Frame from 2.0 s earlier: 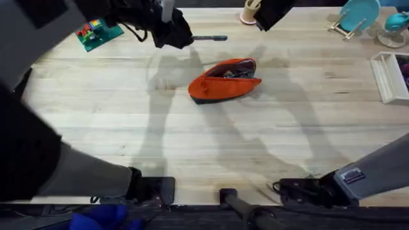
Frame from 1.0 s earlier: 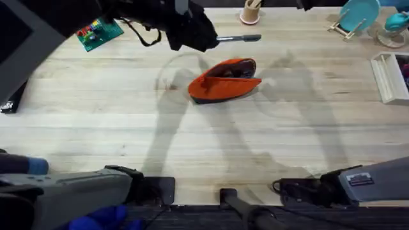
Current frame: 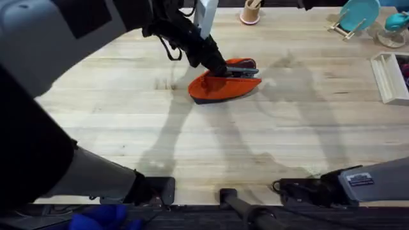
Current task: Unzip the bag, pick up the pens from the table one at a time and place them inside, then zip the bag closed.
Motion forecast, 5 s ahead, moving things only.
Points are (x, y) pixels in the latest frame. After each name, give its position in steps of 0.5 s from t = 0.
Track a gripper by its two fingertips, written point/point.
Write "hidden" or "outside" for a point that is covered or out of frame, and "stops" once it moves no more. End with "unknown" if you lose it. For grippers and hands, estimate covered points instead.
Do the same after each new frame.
robot's left gripper: (226, 65)/(226, 65) (223, 73)/(223, 73) (222, 75)/(223, 76) (217, 69)/(229, 86) (220, 49)/(234, 67) (220, 32)/(236, 50) (211, 33)/(232, 47) (180, 29)/(209, 44) (159, 22)/(188, 45) (162, 52)/(186, 81) (166, 63)/(188, 93)

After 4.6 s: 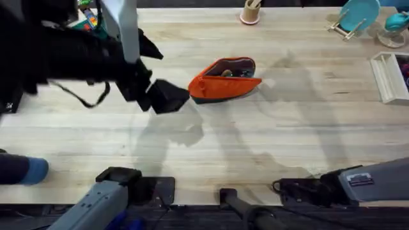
robot's left gripper: (163, 57)/(186, 87) (163, 62)/(185, 91) (156, 58)/(175, 88) (159, 64)/(171, 94) stops
robot's right gripper: outside outside outside outside outside outside (250, 24)/(301, 16) (218, 61)/(257, 56) (200, 77)/(234, 77) (189, 83)/(223, 84) (186, 84)/(220, 85)

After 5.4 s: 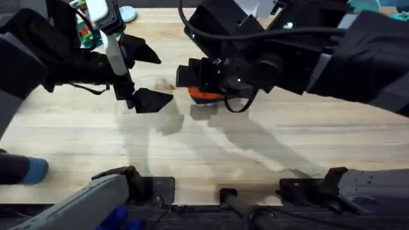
robot's left gripper: (161, 63)/(172, 93) (161, 63)/(172, 93) (161, 63)/(172, 93) (161, 63)/(172, 93) (161, 63)/(172, 93) (161, 63)/(172, 93) (161, 63)/(172, 93) (161, 63)/(172, 93) (161, 62)/(172, 92) (164, 57)/(175, 88) (176, 62)/(182, 90)
robot's right gripper: (191, 84)/(225, 89) (186, 86)/(217, 90) (185, 83)/(214, 87) (194, 83)/(209, 85) (200, 85)/(202, 85) (201, 85)/(201, 85) (201, 75)/(201, 75) stops

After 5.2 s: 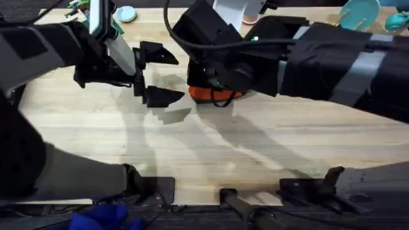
robot's left gripper: (178, 63)/(183, 90) (182, 65)/(186, 90) (197, 66)/(198, 94) (203, 69)/(203, 96) (203, 80)/(203, 87) (202, 83)/(202, 83) stops
robot's right gripper: (201, 75)/(201, 75) (200, 74)/(200, 74) (200, 74)/(200, 74) (200, 74)/(200, 74) (200, 74)/(200, 74) (200, 74)/(200, 74) (210, 73)/(210, 73) (223, 70)/(223, 70) (236, 65)/(236, 65) (258, 59)/(258, 59) (269, 61)/(269, 61)

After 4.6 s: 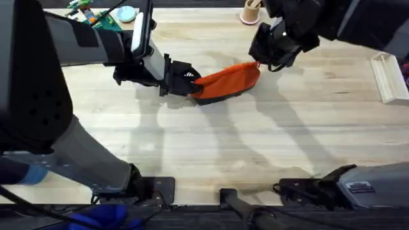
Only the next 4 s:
robot's left gripper: (203, 83)/(203, 83) (204, 84)/(204, 84) (204, 84)/(204, 84) (205, 84)/(205, 84) (204, 84)/(204, 85) (204, 85)/(204, 85) (203, 71)/(203, 98) (192, 60)/(196, 87) (167, 47)/(186, 69)
robot's right gripper: (261, 58)/(261, 58) (271, 62)/(271, 62) (267, 74)/(267, 74) (265, 76)/(265, 76) (271, 59)/(276, 63) (271, 46)/(293, 66) (271, 48)/(293, 67) (270, 49)/(293, 68) (270, 62)/(297, 75)

